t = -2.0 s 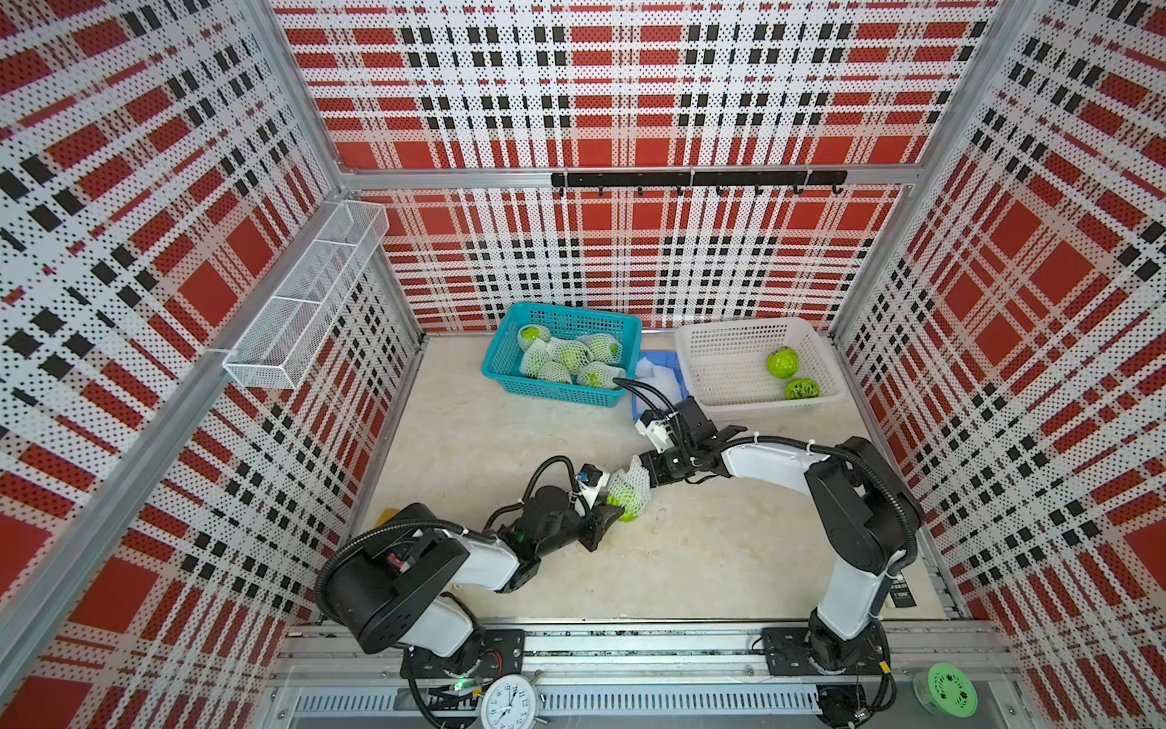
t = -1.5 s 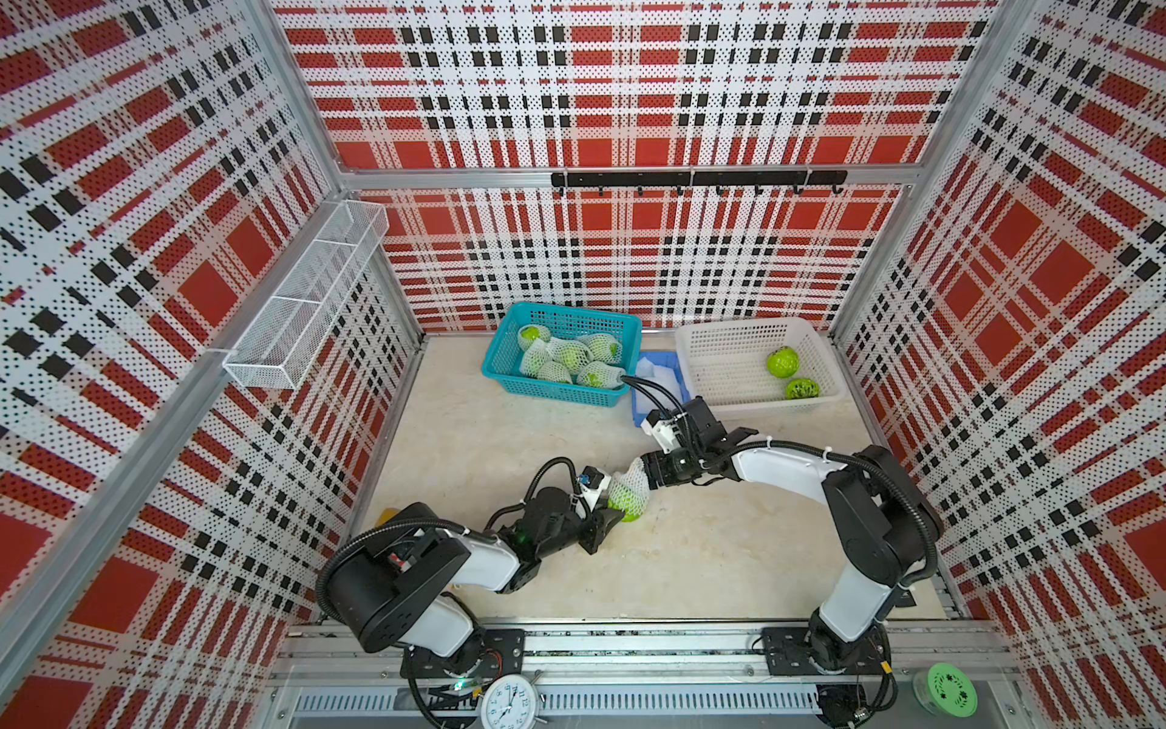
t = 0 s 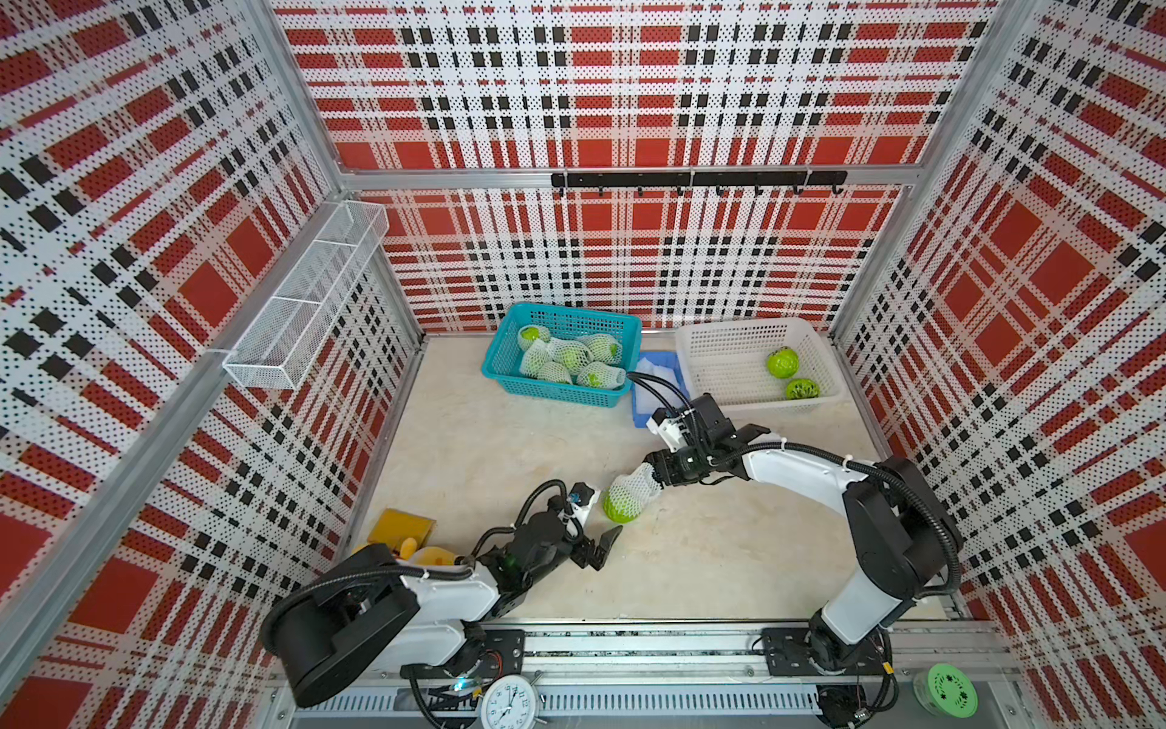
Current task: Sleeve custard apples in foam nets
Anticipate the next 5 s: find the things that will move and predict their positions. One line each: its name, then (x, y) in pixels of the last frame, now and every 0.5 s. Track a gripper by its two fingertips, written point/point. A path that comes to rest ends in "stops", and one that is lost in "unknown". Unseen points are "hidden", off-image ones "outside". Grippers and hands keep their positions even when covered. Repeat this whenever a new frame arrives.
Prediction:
robot's left gripper: (583, 499)/(619, 528) (554, 480)/(597, 503) (590, 497)/(606, 510) (602, 489)/(619, 505) (617, 493)/(620, 495) stops

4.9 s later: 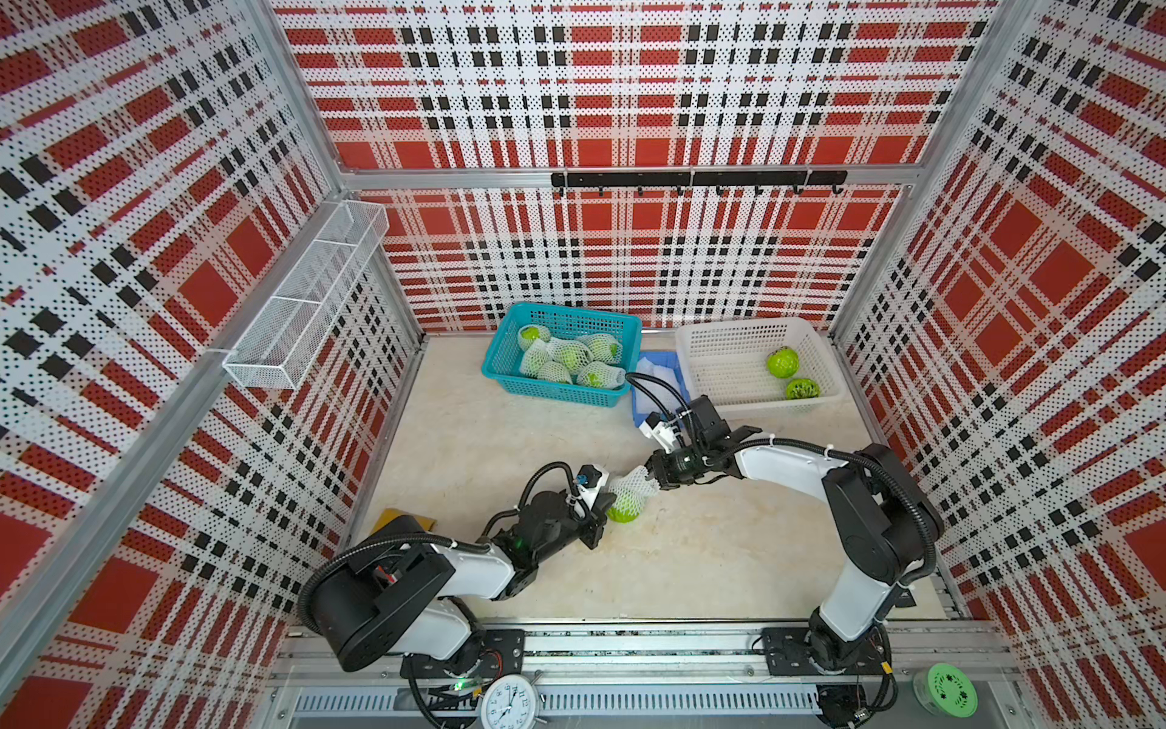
white foam net: (632, 490) (622, 489) (638, 494) (689, 529) (689, 541) (688, 541) (687, 541) (685, 533) (681, 514) (677, 494) (670, 485)
robot's left gripper: (613, 497)/(614, 498) (605, 511)/(606, 512) (604, 511)/(605, 512) (590, 496)/(604, 505) (562, 401)/(610, 431) (575, 409)/(618, 442) (584, 420)/(626, 451) (588, 423)/(628, 454) (578, 432)/(621, 458) (560, 441)/(605, 458) (551, 450)/(597, 464)
robot's right gripper: (633, 484)/(635, 484) (635, 483)/(636, 484) (642, 468)/(656, 469) (656, 452)/(675, 453) (706, 441)/(733, 441) (727, 550)/(752, 561) (706, 549)/(729, 561) (706, 542)/(714, 545) (708, 507)/(709, 507) (704, 471)/(705, 471) (682, 472)/(683, 472)

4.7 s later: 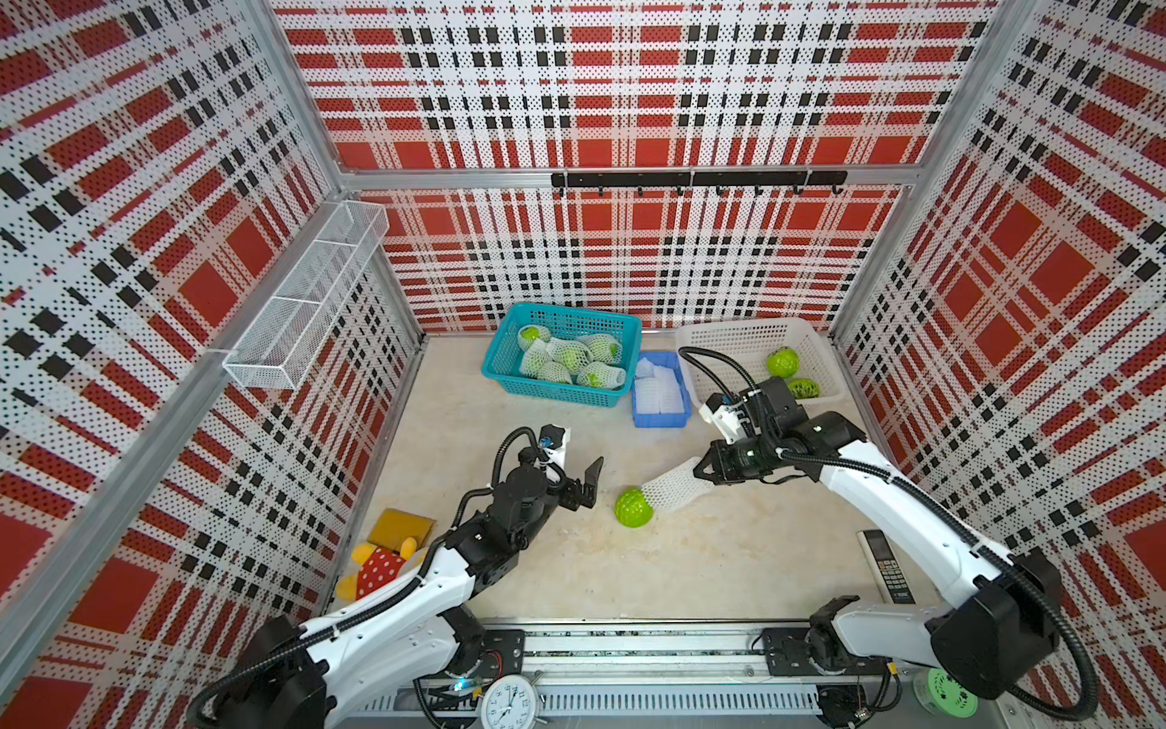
white foam net: (676, 487) (665, 484) (655, 482) (648, 483) (643, 487) stops
robot's left gripper: (555, 444)/(601, 460) (550, 449)/(596, 463) (546, 461)/(592, 472) (543, 463)/(589, 474) (544, 463)/(590, 474) (543, 464)/(590, 475) (545, 466)/(591, 476) (575, 477)/(616, 495) (596, 485)/(631, 507) (612, 483)/(645, 509) (612, 482)/(644, 506)
robot's right gripper: (694, 473)/(695, 473) (677, 473)/(677, 473) (664, 471)/(664, 471) (659, 470)/(660, 470) (650, 474)/(651, 474) (646, 479)/(646, 478) (642, 480)/(643, 479) (640, 477)/(641, 477) (640, 474)/(641, 474) (641, 471)/(642, 471) (639, 469)/(648, 466)

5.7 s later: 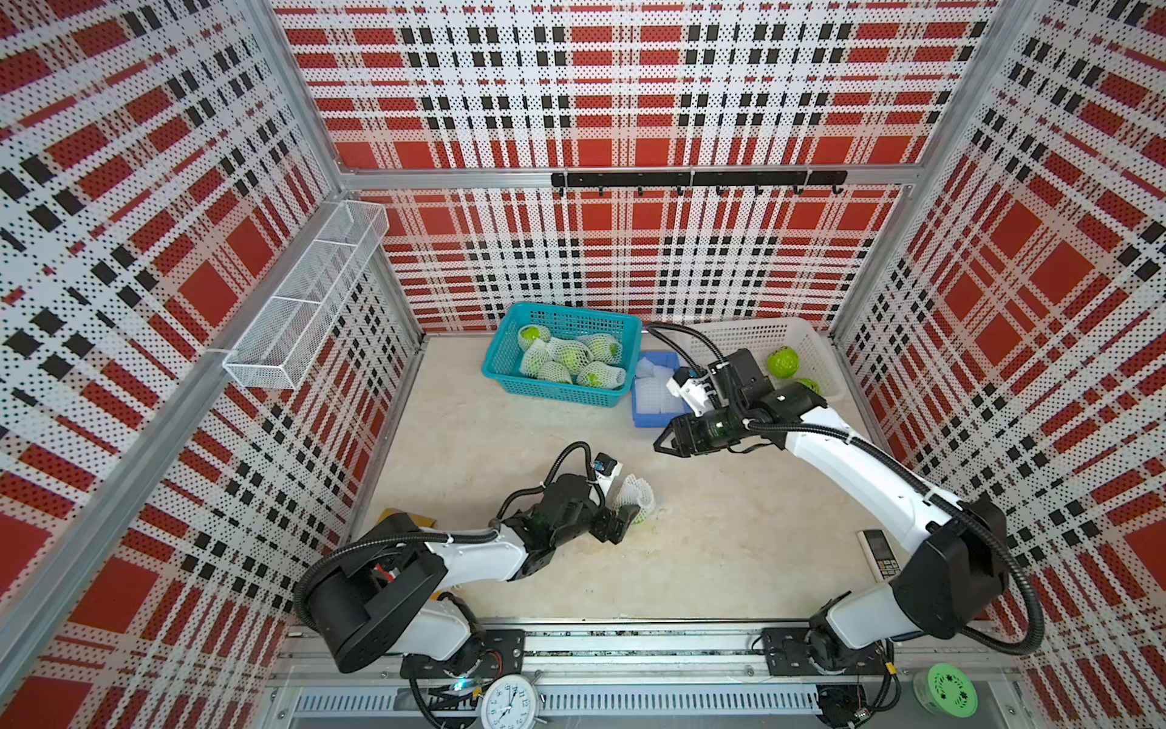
green custard apple: (636, 510) (632, 508) (621, 498) (621, 491) (619, 483) (615, 474) (611, 465) stops
white foam net: (636, 499) (632, 499) (623, 490) (625, 479) (627, 470) (623, 465) (620, 459) stops
robot's left gripper: (605, 485)/(637, 508) (603, 486)/(635, 507) (596, 489)/(628, 506) (604, 479)/(636, 496) (598, 478)/(632, 493) (593, 480)/(618, 487) (595, 475)/(609, 478) (596, 473)/(603, 474) (586, 458)/(602, 458) (594, 463)/(607, 462) (601, 459)/(602, 459)
robot's right gripper: (656, 447)/(673, 445) (650, 468)/(669, 471) (628, 474)/(648, 477) (628, 472)/(646, 475) (626, 464)/(639, 467) (625, 459)/(634, 460) (625, 455)/(631, 456) (624, 450)/(629, 451) (622, 446)/(627, 447) stops

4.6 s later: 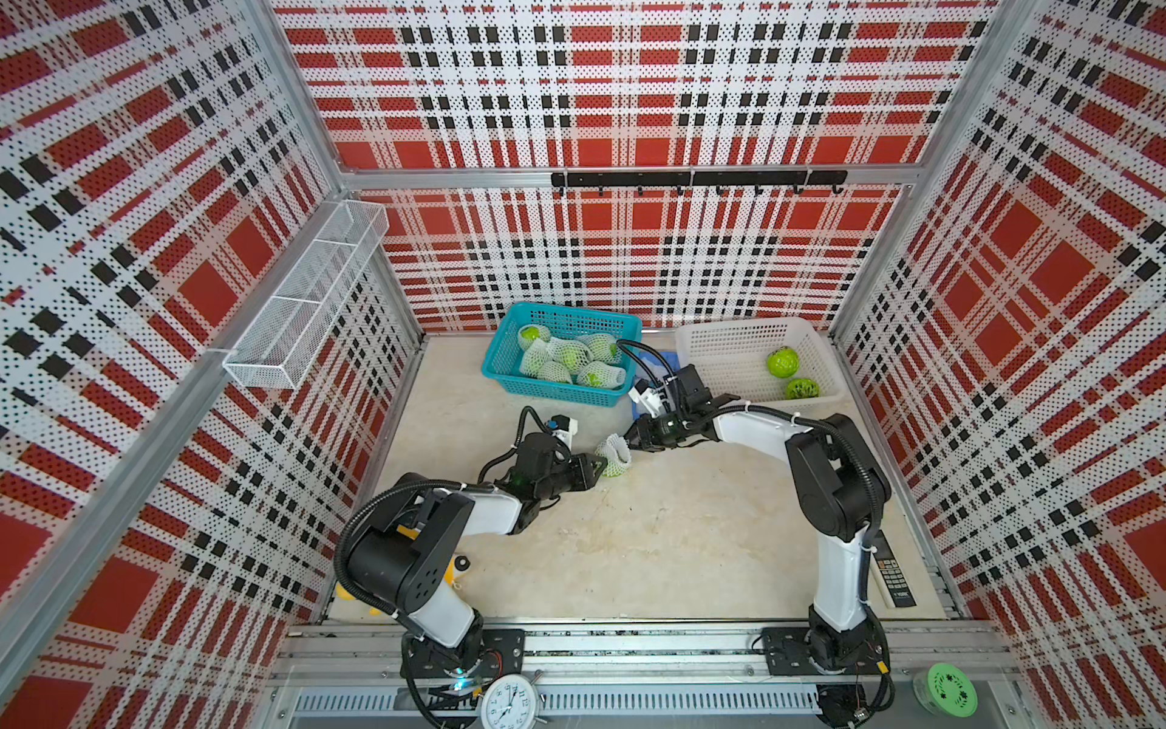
green custard apple: (612, 461) (612, 461) (611, 458) (609, 454) (608, 452) (607, 451) (606, 450) (604, 443) (601, 437) stops
white foam net: (614, 456) (614, 452) (613, 448) (611, 442) (611, 440) (611, 442) (612, 443) (609, 437) (605, 432) stops
robot's left gripper: (595, 463)/(606, 462) (601, 459)/(602, 459) (595, 463)/(596, 462) (593, 459)/(593, 459) (591, 459)/(592, 459) (588, 457)/(589, 457) (585, 454)/(586, 454) (581, 447)/(582, 446) stops

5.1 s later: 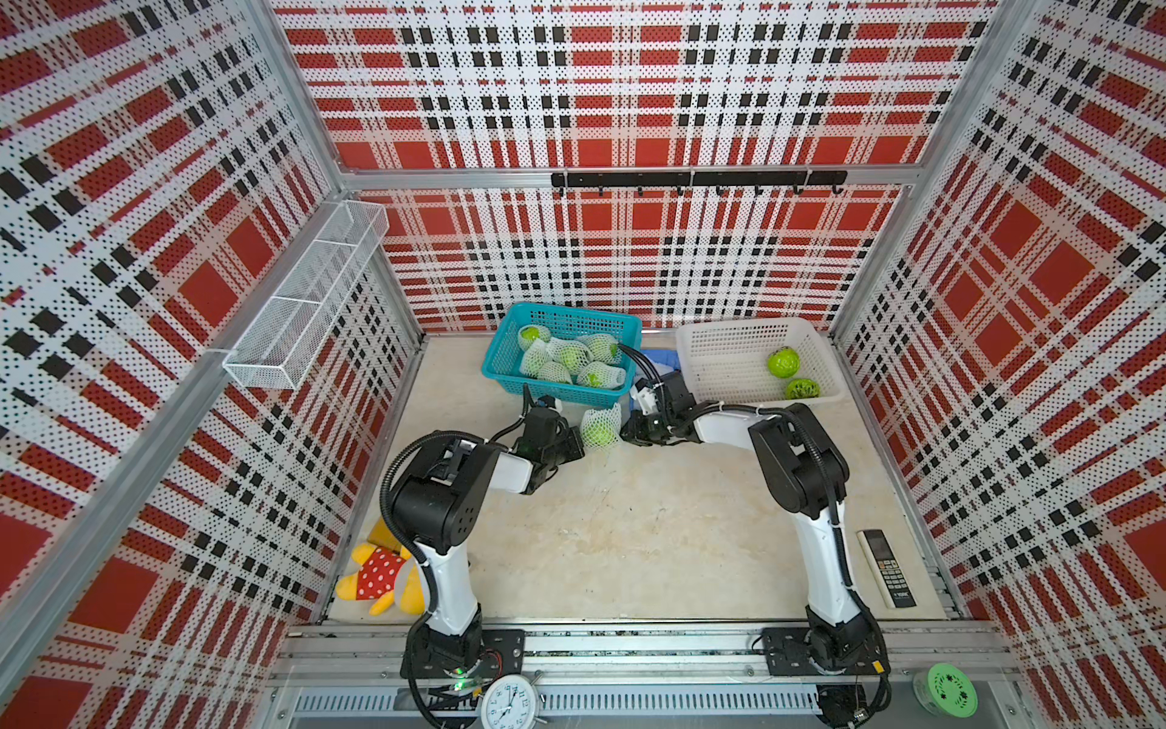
green custard apple: (598, 434) (601, 435) (605, 434) (610, 443) (621, 459) (618, 459) (616, 455) (614, 451) (613, 449) (614, 419) (618, 371)
white foam net: (601, 428) (603, 430) (605, 428) (614, 437) (621, 457) (618, 454) (615, 450) (612, 446) (611, 444) (613, 413) (618, 364)
robot's left gripper: (580, 439)/(581, 439) (584, 443)/(585, 443) (581, 443)/(591, 439) (573, 447)/(593, 441) (571, 464)/(600, 458) (536, 451)/(576, 442) (514, 444)/(556, 434) (515, 451)/(556, 440) (516, 452)/(557, 441) (516, 455)/(557, 444) (510, 441)/(552, 429)
robot's right gripper: (618, 436)/(619, 436) (615, 440)/(618, 440) (619, 438)/(632, 438) (630, 450)/(651, 451) (646, 456)/(678, 458) (646, 439)/(679, 434) (604, 457)/(637, 438) (595, 456)/(626, 438) (596, 465)/(623, 451) (594, 462)/(620, 450) (592, 412)/(620, 401)

